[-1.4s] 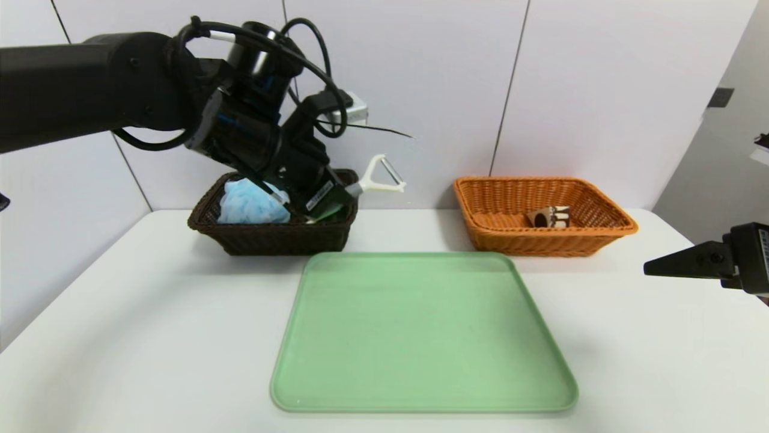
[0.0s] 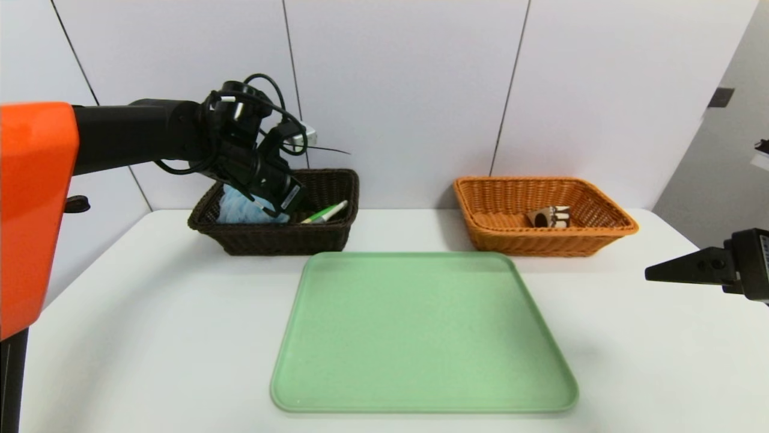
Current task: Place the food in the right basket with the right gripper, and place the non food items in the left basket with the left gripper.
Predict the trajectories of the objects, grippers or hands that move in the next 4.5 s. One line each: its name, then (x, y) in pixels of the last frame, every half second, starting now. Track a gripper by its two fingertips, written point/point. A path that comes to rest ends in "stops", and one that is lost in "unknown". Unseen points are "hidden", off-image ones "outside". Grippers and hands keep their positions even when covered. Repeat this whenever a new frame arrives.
robot's left gripper: (298, 193)/(314, 205) (284, 171)/(316, 187) (211, 153)/(266, 162) (56, 200)/(143, 216) outside/(17, 345) outside outside outside outside outside
robot's right gripper: (650, 265)/(722, 276) (653, 263)/(725, 274) (692, 258)/(764, 264) outside outside outside outside outside outside outside

